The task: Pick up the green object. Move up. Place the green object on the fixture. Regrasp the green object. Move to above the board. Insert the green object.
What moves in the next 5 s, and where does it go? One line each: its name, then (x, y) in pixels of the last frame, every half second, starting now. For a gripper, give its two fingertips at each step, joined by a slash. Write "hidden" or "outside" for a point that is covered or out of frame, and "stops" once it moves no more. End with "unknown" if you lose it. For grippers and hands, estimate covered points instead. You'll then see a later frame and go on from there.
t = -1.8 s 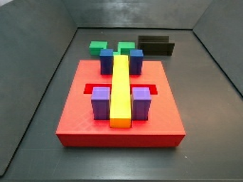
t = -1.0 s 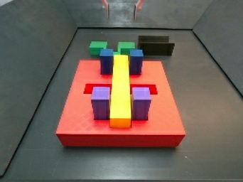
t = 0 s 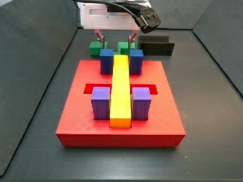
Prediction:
green arch-shaped block: (112, 50) (112, 50) (112, 50) (112, 50) (112, 50) (112, 50) (112, 50) (111, 49) (110, 48) (110, 49) (109, 42)
gripper: (128, 48)/(104, 48) (127, 54)/(103, 53) (127, 54)/(103, 54) (122, 55)/(98, 54) (122, 56)/(98, 55) (121, 56)/(97, 55) (121, 59)/(97, 58) (114, 58)/(103, 58) (114, 57)/(103, 56) (114, 58)/(103, 57) (114, 54)/(103, 54)

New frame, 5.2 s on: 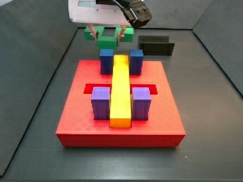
green arch-shaped block: (109, 37) (108, 39) (107, 39) (113, 32) (126, 23) (138, 16) (146, 16) (153, 17) (158, 24) (163, 31) (163, 35)
gripper: (113, 45)/(102, 44) (112, 47)/(101, 46) (111, 47)/(100, 47) (117, 36)/(105, 36) (132, 28)/(120, 29) (144, 15)/(133, 16) (155, 13)/(143, 14) (162, 12)/(150, 13) (167, 22)/(156, 23) (173, 28)/(162, 29) (172, 32)/(161, 33)

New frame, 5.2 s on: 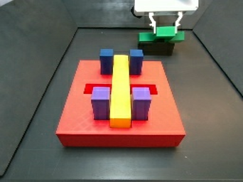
gripper: (171, 33)/(160, 34) (168, 35)/(157, 35) (174, 35)/(150, 35) (173, 20)/(147, 21) (177, 20)/(150, 23) (189, 18)/(160, 21) (198, 11)/(168, 16) (201, 9)/(172, 14) (197, 14)/(169, 20) (182, 22)/(154, 26) (180, 22)/(153, 27)

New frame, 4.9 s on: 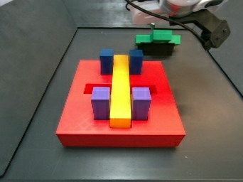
green arch-shaped block: (159, 38) (159, 38) (159, 38) (159, 38) (159, 38) (157, 38) (156, 37) (157, 35) (158, 33) (161, 27) hidden
gripper: (180, 22)/(153, 26) (181, 22)/(155, 27) (179, 23)/(154, 22) (176, 29)/(152, 28) (171, 37)/(147, 34) (169, 39)/(146, 36) (162, 38)/(152, 36) (163, 36)/(153, 35) (165, 34)/(154, 32) (170, 16)/(159, 14) outside

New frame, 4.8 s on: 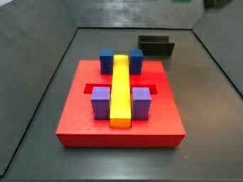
green arch-shaped block: hidden hidden hidden hidden hidden (121, 2) (123, 24) (122, 46) (120, 57) (121, 59) (124, 68)
gripper: outside outside outside outside outside outside (136, 4)/(113, 3) (133, 34)/(112, 34) (130, 50)/(110, 49) (130, 50)/(110, 50) (133, 62)/(115, 62)

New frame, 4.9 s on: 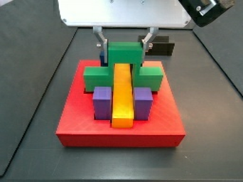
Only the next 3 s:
green arch-shaped block: (124, 68) (123, 70) (123, 70) (121, 71) (121, 76) (121, 81) (121, 84)
gripper: (133, 60)/(115, 60) (132, 63)/(114, 63) (132, 63)/(114, 62) (131, 63)/(113, 63) (130, 67)/(112, 67) (129, 79)/(113, 79) (130, 81)/(113, 81)

